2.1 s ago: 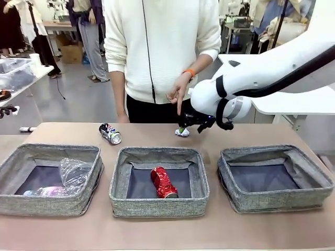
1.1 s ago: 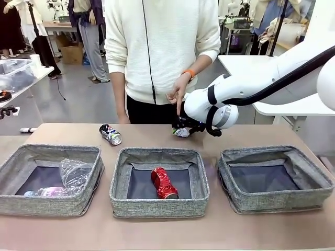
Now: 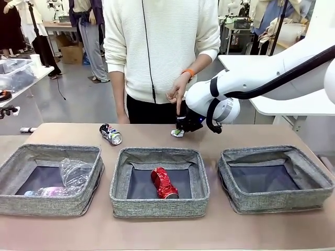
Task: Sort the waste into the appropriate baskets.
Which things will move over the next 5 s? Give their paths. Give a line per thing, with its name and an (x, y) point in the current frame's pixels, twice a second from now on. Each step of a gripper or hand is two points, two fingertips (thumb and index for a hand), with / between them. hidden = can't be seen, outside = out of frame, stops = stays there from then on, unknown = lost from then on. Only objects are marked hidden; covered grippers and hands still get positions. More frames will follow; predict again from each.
crumpled white paper: (177, 133) (179, 131) (198, 126) (221, 123) (215, 130) (166, 103) (157, 60) (157, 54) stops
hand on the left: (129, 130)/(125, 138) (129, 130)/(124, 138) (128, 130)/(123, 138) (125, 130)/(120, 138) (119, 129)/(114, 137) (119, 129)/(114, 137) (127, 130)/(122, 138) (135, 130)/(130, 138) stops
hand on the right: (169, 98)/(178, 115) (169, 98)/(178, 115) (171, 105)/(178, 117) (178, 119)/(180, 125) (181, 128)/(185, 136) (182, 128)/(185, 136) (187, 129)/(190, 137) (196, 129)/(199, 138) (195, 129)/(198, 138) (199, 128)/(203, 137) (215, 123)/(227, 132)
robot's right gripper: (181, 134)/(176, 133) (179, 134)/(177, 133) (200, 122)/(198, 121) (228, 127)/(225, 127) (222, 130)/(219, 130) (174, 104)/(169, 104) (163, 55)/(158, 56) (162, 52)/(157, 52) stops

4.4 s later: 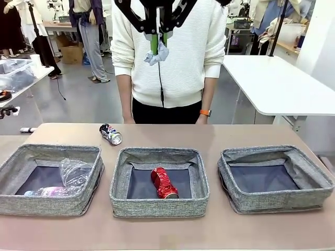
crumpled white paper: (157, 54) (157, 54) (157, 54) (158, 56) (229, 80) (285, 142) (287, 159) (284, 167) (284, 177) (285, 184) (285, 184)
hand on the left: (135, 130)/(130, 138) (134, 130)/(129, 138) (132, 129)/(127, 137) (131, 129)/(127, 137) (132, 129)/(127, 137) (131, 129)/(127, 137) (132, 129)/(127, 137) (132, 130)/(127, 137) (131, 130)/(126, 138) (126, 131)/(121, 138) (115, 130)/(110, 138)
hand on the right: (196, 129)/(198, 138) (212, 124)/(222, 133) (229, 120)/(246, 129) (232, 119)/(251, 128) (233, 119)/(253, 127) (232, 118)/(251, 127) (232, 119)/(251, 127) (227, 117)/(242, 125) (218, 114)/(225, 120) (204, 117)/(207, 123) (182, 128)/(185, 136)
robot's right gripper: (162, 52)/(156, 52) (162, 52)/(156, 52) (162, 52)/(156, 52) (162, 52)/(157, 53) (230, 75)/(225, 75) (301, 150)/(297, 149) (290, 163)/(287, 161) (301, 162)/(275, 153) (303, 162)/(275, 152) (305, 161)/(273, 150) (268, 114)/(248, 92)

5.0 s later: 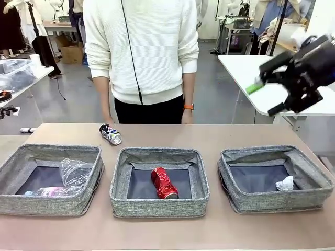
hand on the left: (115, 130)/(110, 138) (120, 130)/(115, 138) (125, 131)/(120, 138) (129, 129)/(123, 137) (130, 118)/(121, 128) (131, 108)/(118, 119) stops
hand on the right: (182, 128)/(185, 136) (185, 129)/(188, 137) (188, 130)/(191, 138) (190, 131)/(193, 139) (192, 131)/(195, 139) (194, 131)/(197, 140) stops
robot's left gripper: outside outside outside outside outside outside outside/(2, 120) (97, 110)/(79, 132) (98, 110)/(80, 131) (111, 112)/(92, 125) (111, 122)/(92, 133)
robot's right gripper: (268, 114)/(248, 92) (281, 110)/(294, 76) (271, 109)/(278, 77) stops

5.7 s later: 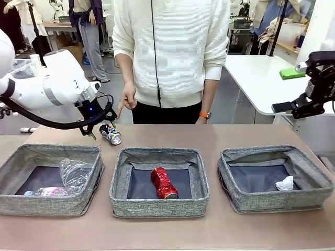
black Pepsi can: (110, 134) (110, 134) (109, 135) (107, 135) (105, 130) (96, 134) (88, 138) (79, 142) (121, 89) (155, 46) (158, 46)
hand on the left: (131, 108)/(117, 119) (131, 108)/(117, 119) (132, 108)/(117, 120) (132, 109)/(118, 119) (131, 109)/(118, 119) (126, 116)/(115, 125) (120, 123)/(113, 132) (115, 130)/(110, 138) (121, 130)/(116, 138) (127, 131)/(123, 138) (132, 130)/(128, 138)
hand on the right: (196, 131)/(198, 139) (196, 131)/(198, 139) (196, 131)/(198, 139) (196, 131)/(199, 139) (196, 131)/(198, 139) (190, 130)/(193, 139) (184, 130)/(187, 138) (178, 130)/(182, 138) (184, 130)/(187, 138) (190, 130)/(193, 138) (195, 130)/(198, 138)
robot's left gripper: (114, 127)/(95, 137) (118, 128)/(100, 138) (110, 135)/(107, 137) (111, 134)/(106, 137) (109, 132)/(103, 135) (97, 100)/(90, 105) (68, 150)/(58, 155) (89, 141)/(79, 145) (145, 87)/(129, 89) (171, 46)/(156, 47) (171, 50)/(157, 51)

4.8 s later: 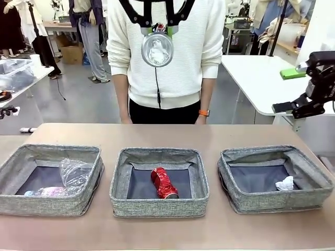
black Pepsi can: (158, 45) (158, 47) (158, 47) (158, 47) (157, 58) (156, 73) (147, 116) (139, 157) (140, 177) (144, 187) (147, 187)
hand on the left: (132, 130)/(128, 138) (132, 130)/(127, 138) (136, 125)/(130, 134) (146, 114)/(142, 129) (148, 112)/(145, 129) (148, 112)/(144, 130) (148, 113)/(144, 130) (148, 113)/(144, 130) (148, 113)/(144, 130) (147, 112)/(143, 129) (141, 115)/(136, 130)
robot's left gripper: (171, 49)/(157, 50) (171, 50)/(157, 51) (171, 50)/(157, 51) (171, 50)/(157, 51) (171, 50)/(157, 51) (171, 51)/(157, 51) (159, 114)/(148, 115) (147, 162)/(137, 163) (157, 154)/(128, 157) (157, 153)/(130, 156) (167, 144)/(135, 150)

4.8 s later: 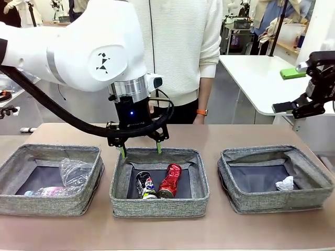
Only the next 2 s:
hand on the left: (146, 112)/(141, 129) (134, 121)/(128, 132) (114, 129)/(109, 137) stops
hand on the right: (193, 130)/(196, 138) (183, 129)/(186, 138) (174, 127)/(178, 135) stops
robot's left gripper: (160, 151)/(128, 155) (160, 100)/(134, 117) (22, 70)/(41, 110) (2, 78)/(23, 120) (7, 75)/(27, 116)

